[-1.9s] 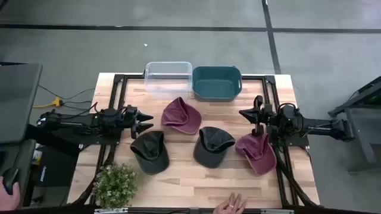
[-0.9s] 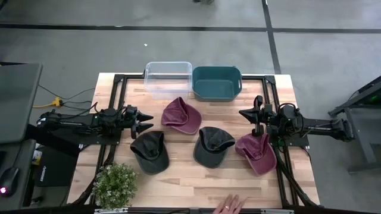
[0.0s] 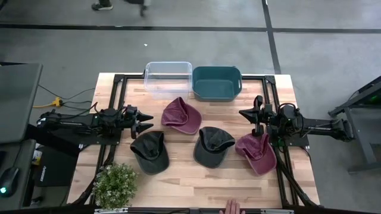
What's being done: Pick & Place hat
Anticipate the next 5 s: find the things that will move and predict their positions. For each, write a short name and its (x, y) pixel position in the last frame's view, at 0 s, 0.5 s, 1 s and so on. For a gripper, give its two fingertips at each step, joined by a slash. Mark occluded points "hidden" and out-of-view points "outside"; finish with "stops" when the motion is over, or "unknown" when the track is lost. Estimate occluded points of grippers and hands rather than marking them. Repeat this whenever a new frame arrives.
robot's left gripper: (153, 118)/(153, 125) (153, 116)/(152, 122) (153, 119)/(151, 124) (151, 117)/(154, 122) (152, 124)/(157, 129) (155, 121)/(162, 121) (156, 131)/(164, 130) (158, 133)/(166, 133) (159, 135)/(167, 135) (160, 136)/(164, 136) (162, 136)/(162, 136)

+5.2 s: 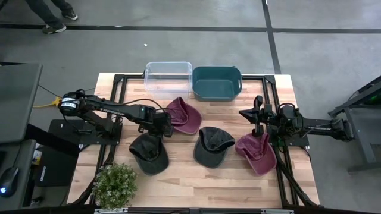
black cap: (149, 153) (149, 148) (152, 141) (151, 130) (150, 125) (150, 119) (151, 112) (154, 103) (155, 96) (157, 88) (158, 87)
robot's left gripper: (162, 136)/(162, 136) (161, 130)/(161, 130) (158, 128)/(158, 128) (154, 121)/(154, 121) (152, 117)/(152, 117) (148, 111)/(148, 111) (148, 107)/(148, 107) (153, 98)/(153, 98) (153, 93)/(153, 93) (152, 84)/(152, 84) (152, 80)/(152, 80)

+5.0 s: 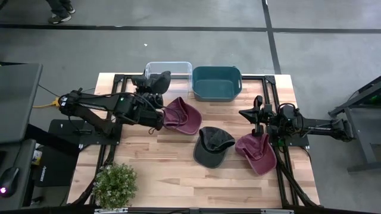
black cap: (158, 87) (157, 76) (161, 71) (161, 67) (161, 66) (162, 66) (165, 66) (165, 67) (168, 70) (170, 72) (172, 74)
robot's left gripper: (152, 79)/(152, 79) (153, 70)/(153, 70) (157, 63)/(157, 63) (160, 60)/(160, 60) (157, 57)/(157, 57) (158, 57)/(158, 57) (163, 59)/(163, 59) (166, 63)/(166, 63) (170, 69)/(170, 69) (172, 72)/(173, 74) (171, 70)/(174, 76)

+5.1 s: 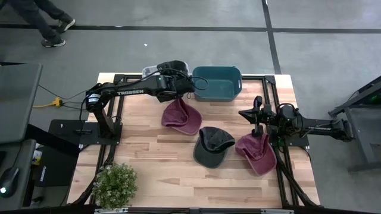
robot's left gripper: (170, 70)/(174, 76) (171, 74)/(176, 80) (177, 83)/(182, 88) (184, 103)/(188, 108) (184, 114)/(187, 119) (179, 134)/(180, 141) (186, 138)/(191, 142) (189, 139)/(194, 141) (189, 140)/(195, 144) (190, 145)/(198, 149) (193, 150)/(201, 154)

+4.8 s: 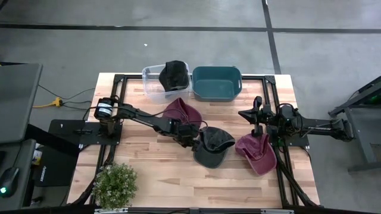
black cap: (213, 147) (213, 147) (213, 147) (213, 147) (213, 147) (213, 147) (213, 147) (214, 148) (213, 147) (210, 143) (205, 136)
robot's left gripper: (192, 146)/(200, 150) (193, 151)/(201, 155) (193, 150)/(201, 154) (194, 150)/(200, 154) (195, 152)/(201, 155) (195, 152)/(201, 155) (196, 153)/(200, 155) (198, 154)/(199, 154) (198, 155)/(198, 155) (193, 147)/(193, 147) (192, 143)/(192, 143)

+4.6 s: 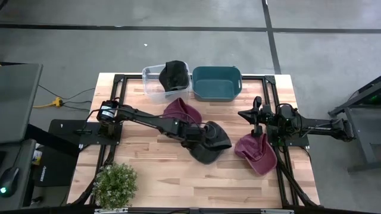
black cap: (210, 143) (203, 134) (197, 126) (191, 118) (186, 112) (181, 95) (178, 81) (176, 77) (173, 74) (171, 73) (170, 75)
robot's left gripper: (194, 146)/(194, 146) (192, 141)/(192, 141) (184, 129)/(184, 129) (174, 115)/(174, 115) (173, 103)/(173, 103) (170, 80)/(170, 80) (163, 75)/(163, 75) (163, 74)/(163, 74) (158, 71)/(158, 71) (156, 70)/(156, 70) (155, 71)/(156, 71)

